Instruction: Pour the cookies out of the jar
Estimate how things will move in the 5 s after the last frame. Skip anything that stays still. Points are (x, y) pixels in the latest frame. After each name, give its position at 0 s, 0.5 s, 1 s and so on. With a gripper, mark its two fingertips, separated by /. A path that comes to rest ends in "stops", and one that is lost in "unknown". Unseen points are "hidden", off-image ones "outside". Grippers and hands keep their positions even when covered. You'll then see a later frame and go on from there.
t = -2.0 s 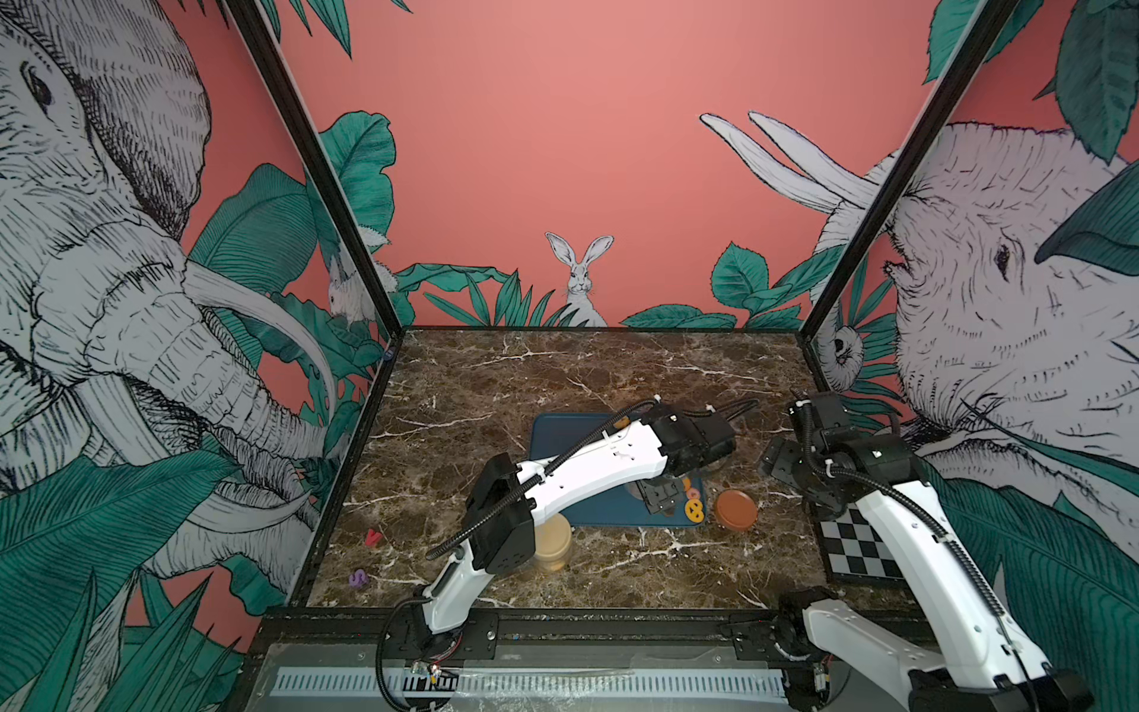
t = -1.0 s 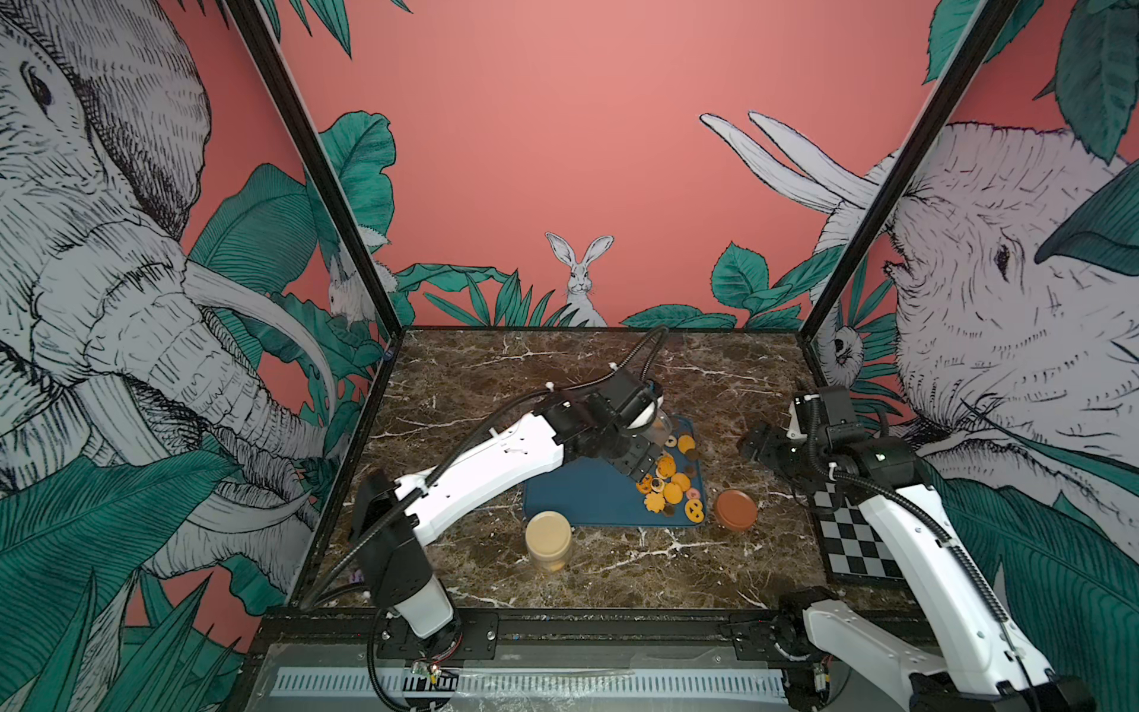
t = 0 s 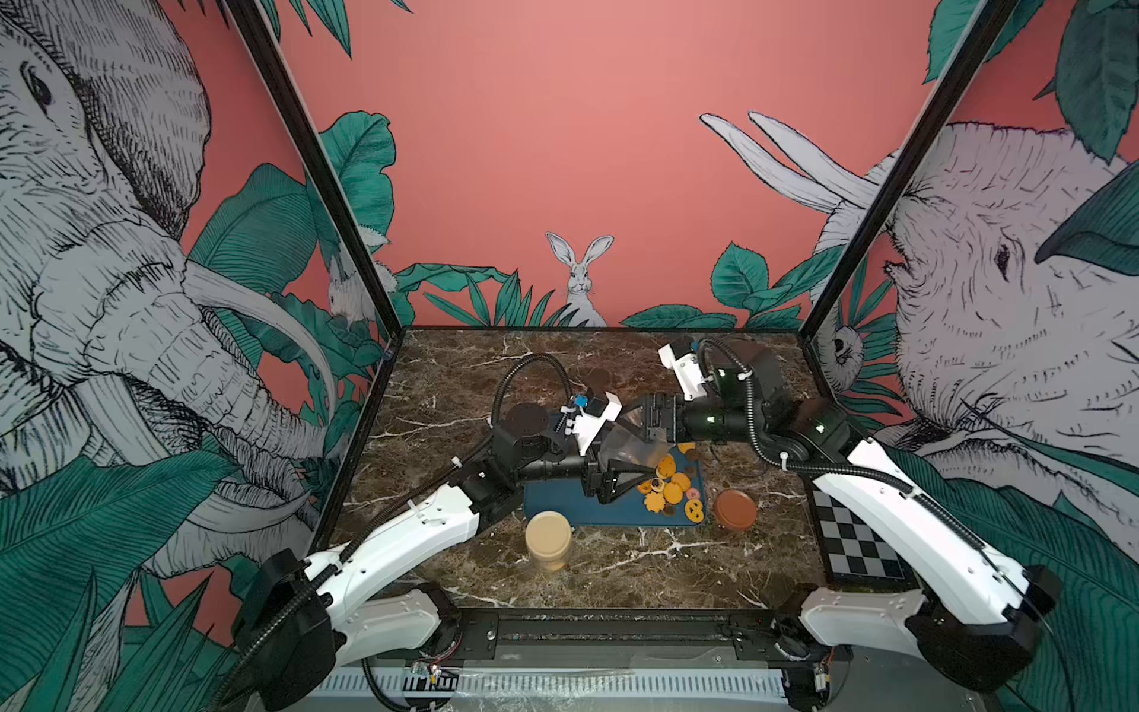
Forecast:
clear plastic jar: (632, 447) (633, 449) (634, 451) (643, 459) (669, 515) (674, 545) (676, 548) stops
robot's left gripper: (637, 440)/(652, 472) (632, 442)/(649, 474) (629, 446)/(646, 479) (624, 443)/(648, 475) (569, 423)/(608, 442) (553, 418)/(595, 427) (540, 420)/(585, 427) (480, 459)/(515, 444) (476, 475)/(513, 457) (473, 483)/(510, 464) (473, 488)/(510, 469)
robot's right gripper: (616, 415)/(649, 416) (614, 433)/(647, 432) (617, 439)/(645, 439) (627, 441)/(661, 440) (658, 511)/(696, 504) (648, 529)/(684, 518) (644, 528)/(688, 513) (562, 521)/(601, 489) (532, 546)/(566, 509) (534, 556)/(568, 518) (538, 551)/(567, 519)

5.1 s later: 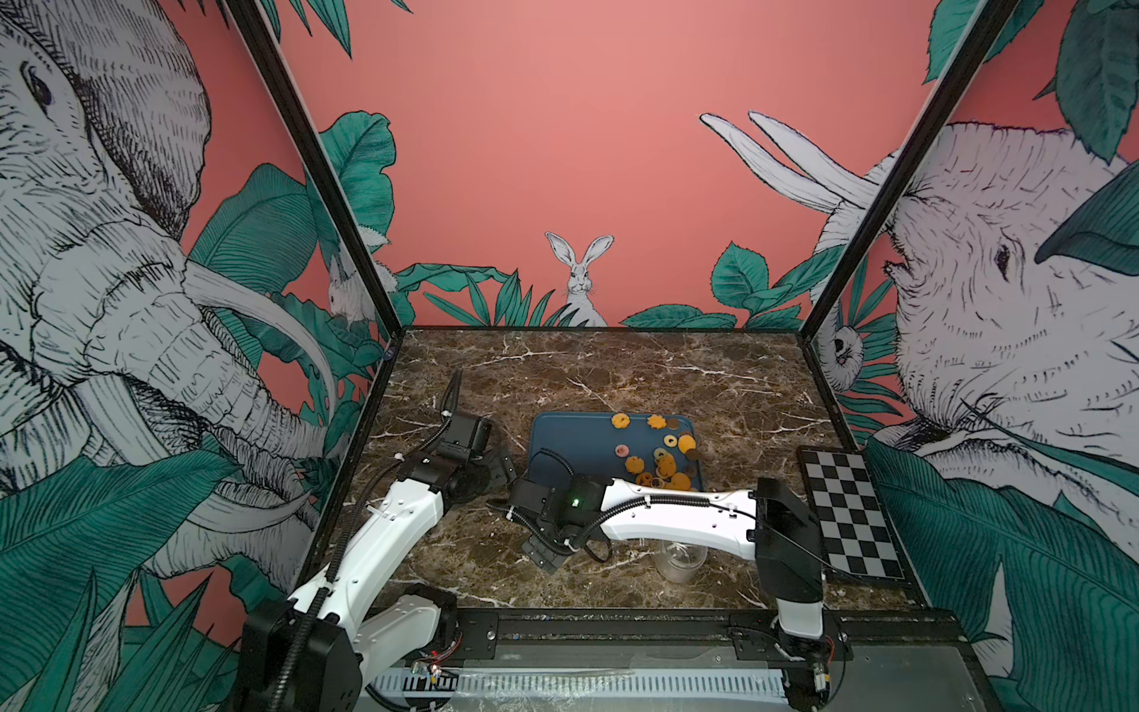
clear plastic jar: hidden (573, 509) (644, 457) (641, 452) (626, 461) (612, 470) (606, 469) (601, 467) (593, 464) (577, 461) (578, 465)
tan jar lid: hidden (571, 493) (657, 438) (655, 438) (642, 446) (628, 454) (622, 453) (614, 449) (605, 446) (589, 442) (589, 447)
batch of orange cookies: hidden hidden (641, 466) (637, 459) (622, 466) (607, 473) (601, 475) (595, 473) (587, 471) (571, 470) (573, 473)
robot's left gripper: (473, 487)/(509, 469) (482, 477)/(516, 461) (551, 439)/(583, 442) (603, 444)/(633, 476) (606, 449)/(633, 483) (608, 452)/(631, 493) (604, 456)/(626, 493) (597, 458)/(620, 490) (583, 460)/(612, 485) (566, 458)/(597, 479) (569, 461)/(598, 486)
robot's right gripper: (539, 552)/(568, 519) (557, 514)/(592, 486) (634, 452)/(675, 448) (641, 442)/(678, 446) (623, 446)/(656, 453) (606, 452)/(635, 461) (600, 451)/(627, 463) (595, 450)/(620, 463) (631, 428)/(669, 443) (615, 424)/(651, 434) (568, 416)/(601, 425)

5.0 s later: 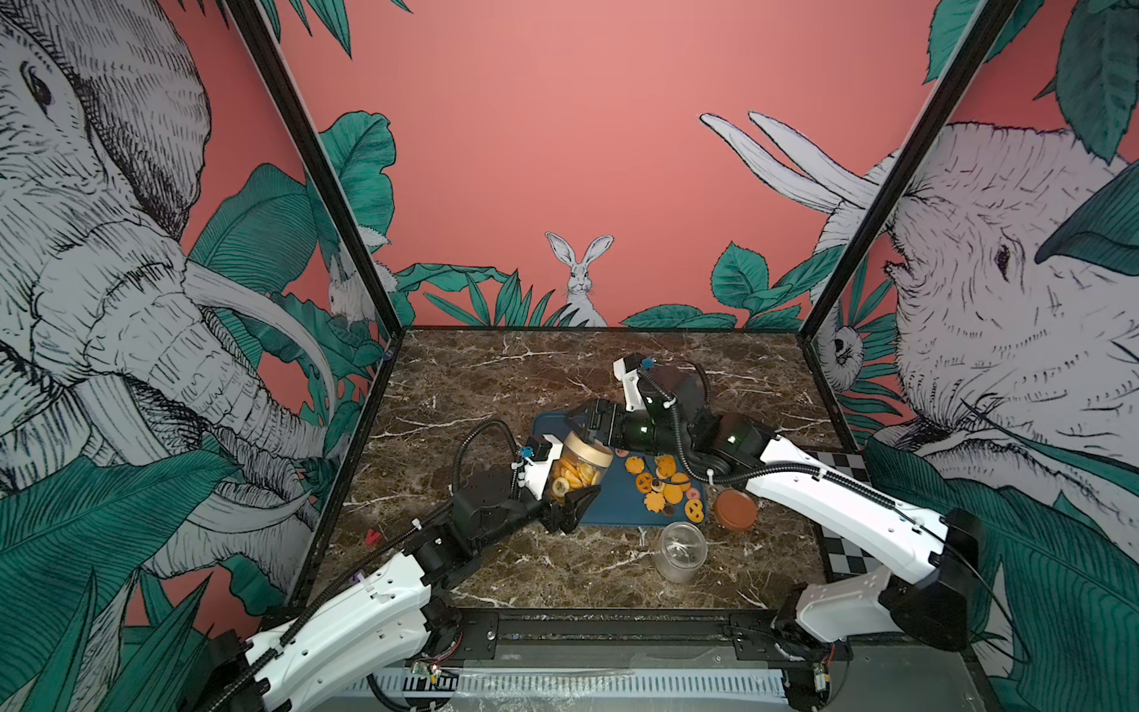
robot's left gripper: (569, 461)/(598, 486) (568, 459)/(597, 485) (567, 456)/(597, 482) (568, 456)/(598, 481) (567, 457)/(597, 482) (567, 455)/(597, 480) (568, 455)/(598, 480) (569, 455)/(599, 480) (568, 455)/(598, 479) (590, 446)/(605, 467) (598, 445)/(607, 470)

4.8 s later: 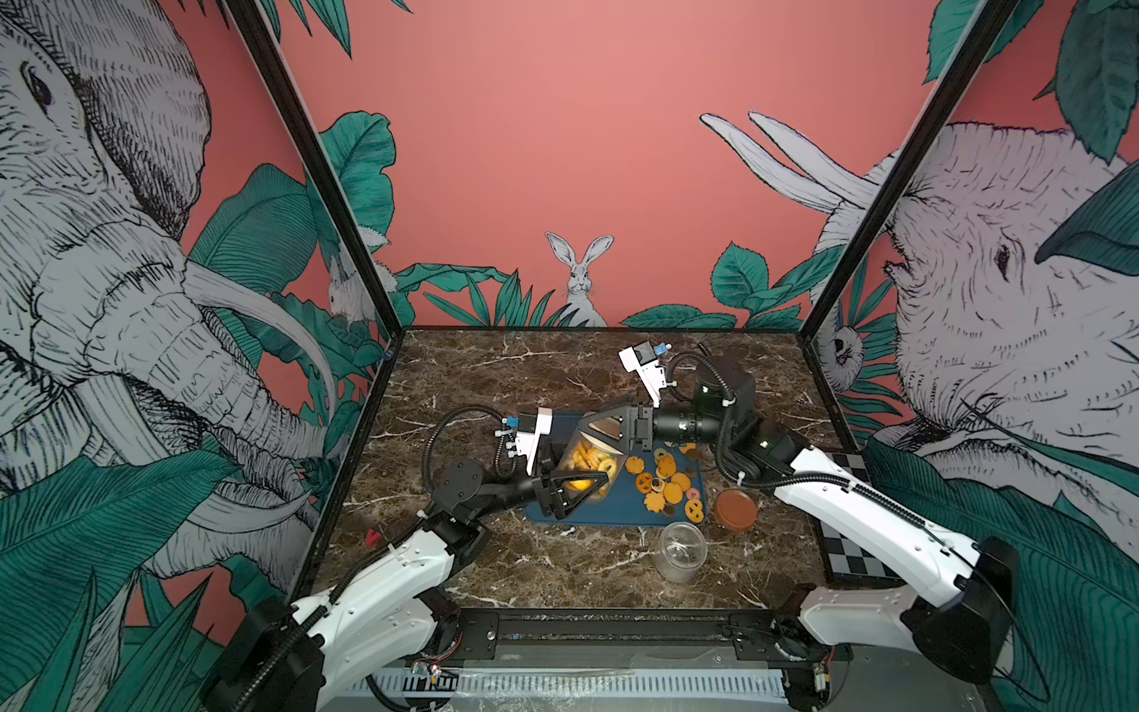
clear plastic jar: (591, 461) (569, 434) (577, 452) (577, 452) (574, 454) (571, 454) (579, 446) (584, 445) (592, 457) stops
tan jar lid: (603, 438) (578, 411) (586, 433) (586, 433) (583, 435) (582, 434) (590, 423) (595, 424) (603, 439) stops
batch of orange cookies: (587, 470) (566, 443) (575, 457) (575, 457) (572, 460) (569, 460) (575, 453) (578, 454) (585, 468) stops
robot's left gripper: (600, 449)/(605, 473) (564, 429)/(591, 450) (560, 435)/(597, 459) (560, 433)/(597, 458) (559, 435)/(595, 460) (560, 440)/(594, 460) (581, 440)/(603, 461) (572, 436)/(600, 459) (575, 444)/(608, 475) stops
robot's right gripper: (580, 427)/(590, 416) (597, 382)/(626, 385) (572, 410)/(611, 425) (568, 409)/(607, 426) (564, 414)/(599, 430) (560, 415)/(586, 427) (571, 418)/(594, 419) (591, 397)/(626, 402) (588, 398)/(626, 414) (579, 416)/(614, 434) (574, 418)/(608, 437)

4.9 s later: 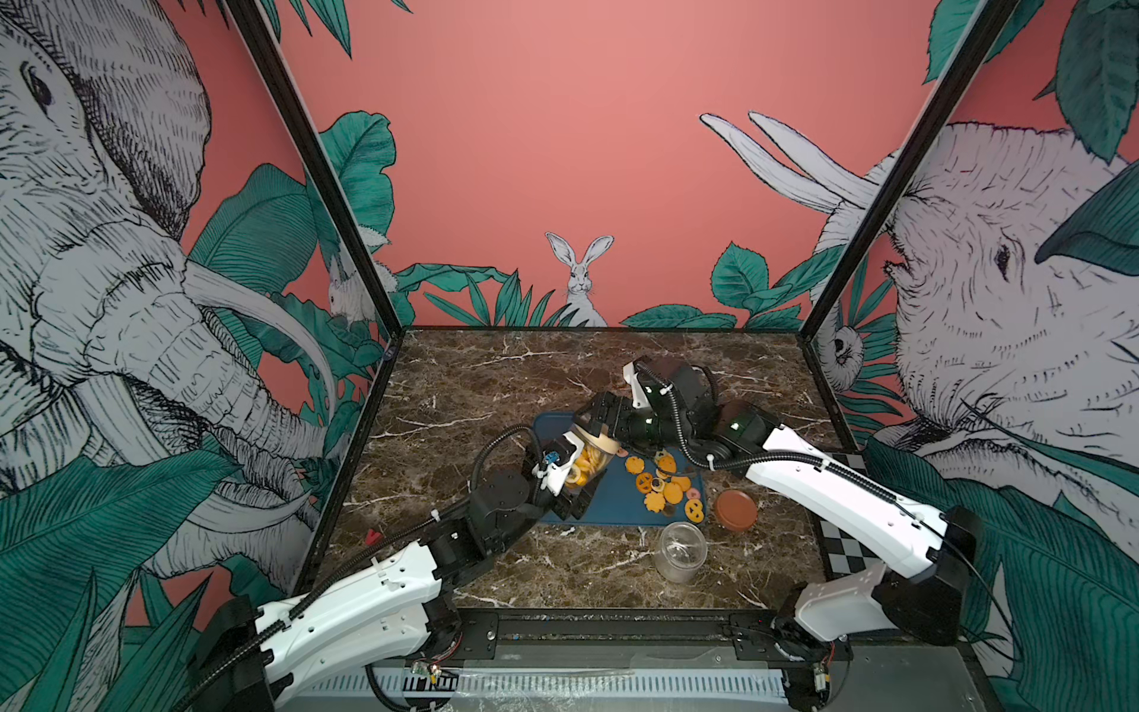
clear plastic jar: (586, 457) (584, 456) (588, 448) (596, 447) (604, 460) (580, 449) (560, 438) (551, 436) (543, 436) stops
tan jar lid: (598, 438) (594, 436) (599, 426) (607, 421) (617, 403) (634, 432) hidden hidden hidden hidden (607, 546)
batch of orange cookies: (582, 465) (580, 463) (585, 457) (591, 459) (600, 469) (577, 456) (558, 444) (548, 442) (539, 443) stops
robot's left gripper: (569, 438)/(604, 468) (567, 437)/(603, 466) (584, 435)/(608, 458) (603, 443)/(612, 469) (607, 446)/(615, 472) (579, 441)/(600, 467) (556, 432)/(588, 447) (535, 431)/(570, 441) (533, 431)/(568, 441) stops
robot's right gripper: (575, 417)/(608, 435) (573, 416)/(602, 433) (575, 416)/(600, 415) (591, 421)/(603, 411) (601, 406)/(608, 402) (629, 397)/(650, 403) (592, 525)/(626, 511) (590, 549)/(624, 533) (590, 554)/(624, 537) (583, 554)/(623, 533) (589, 545)/(630, 521)

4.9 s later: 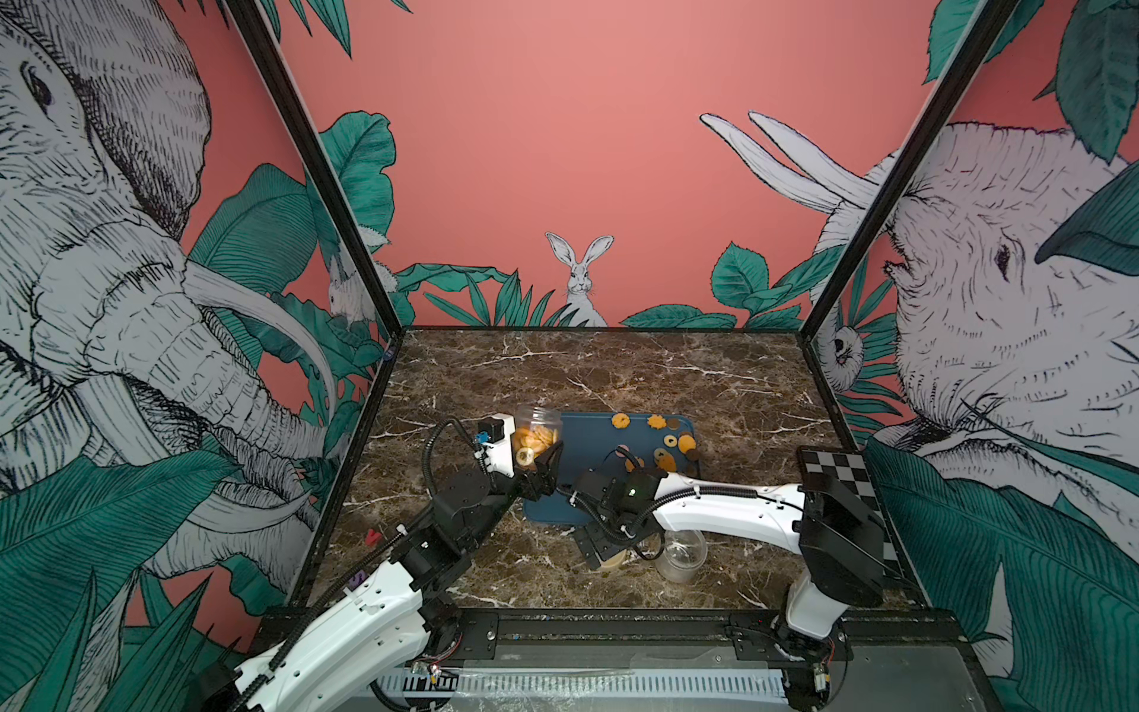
clear plastic jar: (536, 440) (549, 451) (560, 461) (565, 469) (559, 482) (558, 493) (556, 493) (557, 491) (569, 485) (559, 471) (548, 457)
batch of orange cookies: (532, 445) (543, 456) (553, 466) (564, 467) (564, 485) (564, 490) (571, 480) stops
robot's left gripper: (525, 434)/(561, 443) (543, 447)/(577, 459) (550, 467)/(582, 477) (552, 477)/(587, 480) (549, 491)/(584, 482) (557, 513)/(577, 479) (564, 506)/(574, 466) (551, 496)/(576, 463) (551, 485)/(588, 502) (531, 470)/(569, 488) (531, 452)/(571, 461)
robot's right gripper: (587, 553)/(627, 531) (654, 449)/(694, 436) (706, 434)/(708, 433) (713, 442)/(723, 442) (719, 452)/(729, 452) (718, 453)/(728, 454) (718, 454)/(728, 454) (720, 454)/(730, 454) (721, 453)/(730, 454) (719, 454)/(729, 455) (704, 455)/(718, 456)

